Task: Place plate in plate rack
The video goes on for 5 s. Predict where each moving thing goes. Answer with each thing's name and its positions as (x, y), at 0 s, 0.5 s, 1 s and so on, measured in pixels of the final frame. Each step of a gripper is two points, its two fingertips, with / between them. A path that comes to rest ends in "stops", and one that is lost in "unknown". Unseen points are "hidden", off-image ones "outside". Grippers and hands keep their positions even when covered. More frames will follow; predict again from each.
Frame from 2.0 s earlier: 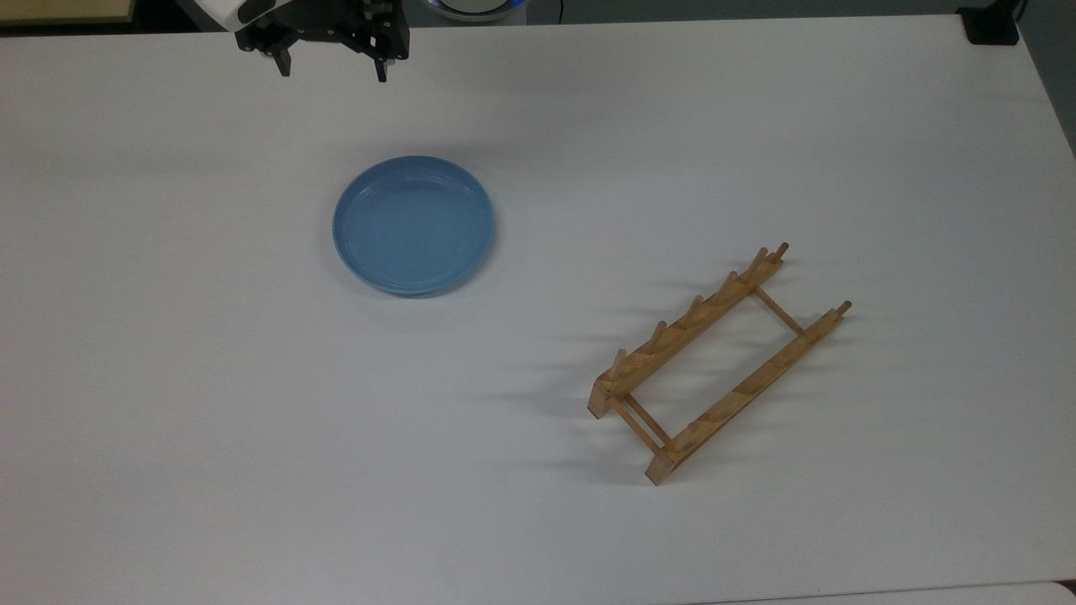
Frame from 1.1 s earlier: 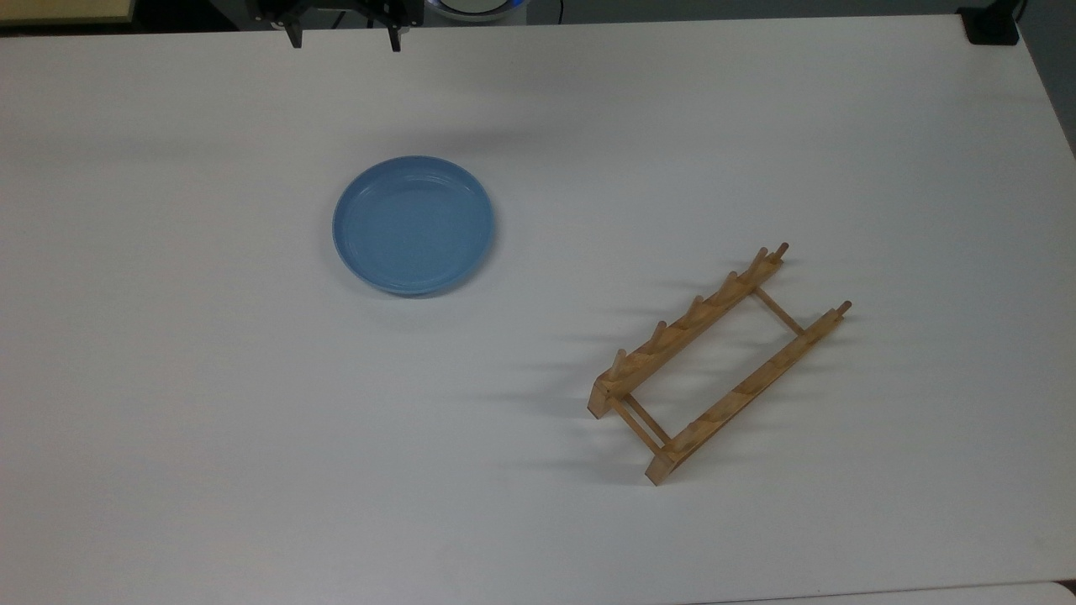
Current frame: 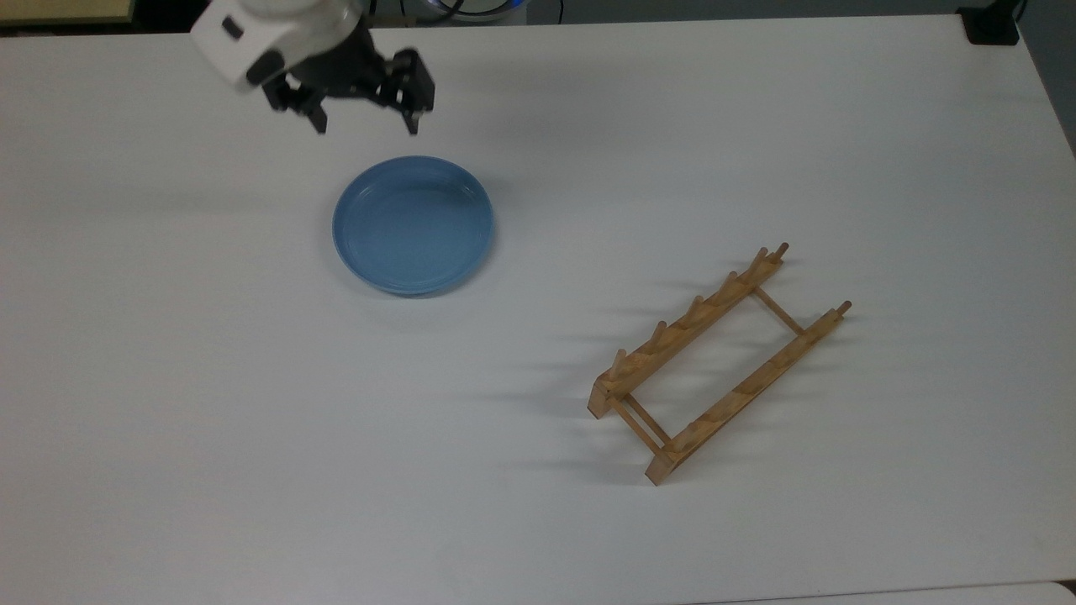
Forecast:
blue plate: (414, 225) (414, 225) (414, 225) (414, 225) (414, 226) (420, 233) (421, 235) (398, 222) (412, 222) (539, 251) (684, 267)
gripper: (328, 122)/(411, 123) (320, 187)/(393, 179) (305, 225)/(364, 217) (310, 232)/(358, 224) (328, 244)/(361, 238) (343, 242)/(348, 242) (346, 243)/(350, 243) (310, 216)/(314, 215) (281, 196)/(286, 195) (437, 201)/(443, 202) (598, 208)/(603, 210)

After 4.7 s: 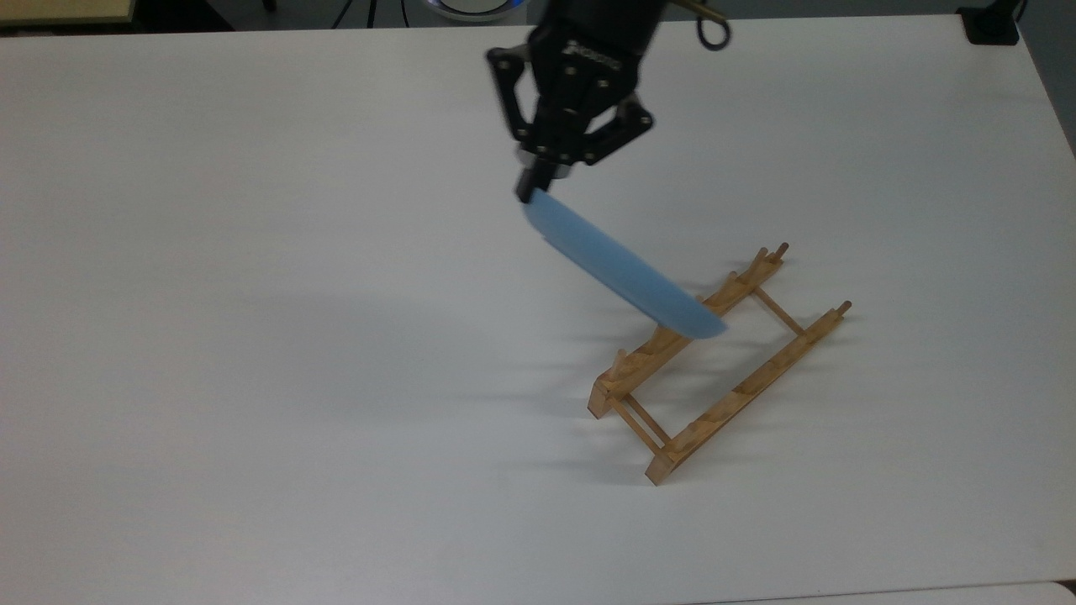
blue plate: (624, 264) (743, 270) (761, 286) (769, 289) (778, 272) (771, 254) (747, 276) (737, 288) (731, 296) (729, 303) (735, 308)
gripper: (516, 198)/(521, 199) (665, 215)/(670, 217) (676, 252)/(679, 253) (709, 238)/(713, 239) (721, 221)/(725, 223) (724, 176)/(727, 178) (704, 209)/(707, 212) (702, 230)/(705, 232) (712, 240)/(724, 252) (717, 251)/(729, 262) (744, 258)/(762, 271)

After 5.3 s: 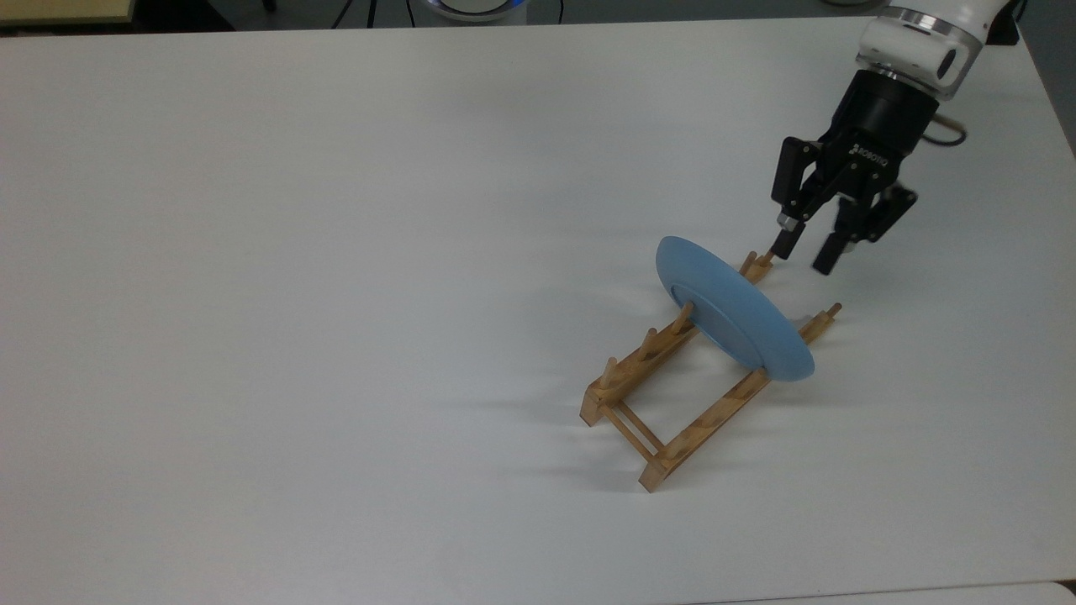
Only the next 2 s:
gripper: (784, 256)/(820, 269) (754, 182)/(835, 190) (575, 112)/(665, 116) (404, 83)/(496, 88) (390, 83)/(482, 89)

